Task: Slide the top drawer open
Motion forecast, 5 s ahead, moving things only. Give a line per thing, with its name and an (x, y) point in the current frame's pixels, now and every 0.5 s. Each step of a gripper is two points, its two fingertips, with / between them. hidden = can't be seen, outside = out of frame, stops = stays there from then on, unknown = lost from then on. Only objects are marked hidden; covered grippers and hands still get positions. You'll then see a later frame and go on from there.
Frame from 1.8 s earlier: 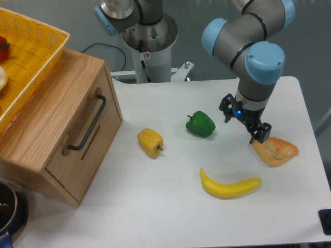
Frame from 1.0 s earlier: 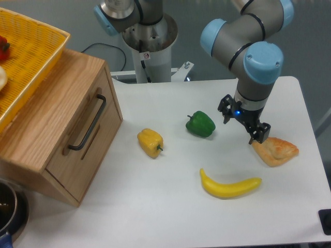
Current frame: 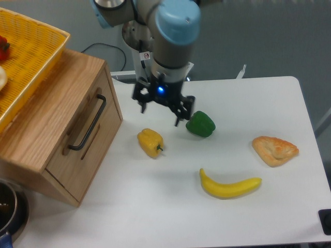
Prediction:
gripper: (175, 125)/(144, 114) (147, 106)/(115, 93) (139, 118)/(108, 105) (130, 127)/(99, 113) (119, 132)/(88, 118) (115, 133)/(85, 120) (116, 135)/(85, 122) (120, 136)/(89, 122) (121, 136)/(90, 123) (121, 138)/(91, 125) (122, 140)/(92, 127)

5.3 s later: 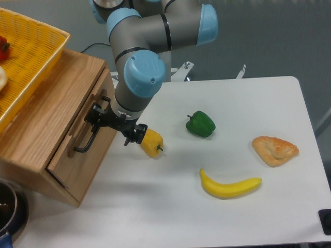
wooden top drawer with black handle: (53, 117) (59, 120) (66, 122) (73, 125) (80, 127) (86, 129) (92, 131) (98, 133) (104, 135) (109, 137) (113, 138)
gripper: (125, 142)/(95, 130) (131, 145)/(101, 133) (139, 146)/(109, 133) (147, 146)/(117, 133) (156, 147)/(126, 134) (160, 151)/(130, 139) (167, 153)/(136, 141) (174, 153)/(143, 141) (181, 152)/(151, 140) (187, 152)/(156, 140) (193, 153)/(162, 141)

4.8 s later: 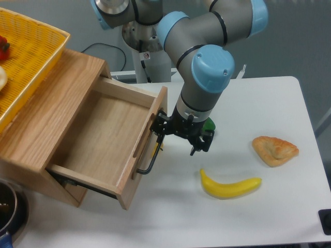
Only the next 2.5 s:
gripper: (191, 152)/(160, 140) (193, 152)/(162, 140) (194, 150)/(162, 138) (210, 149)/(177, 138) (235, 146)/(203, 134) (251, 152)/(222, 137)

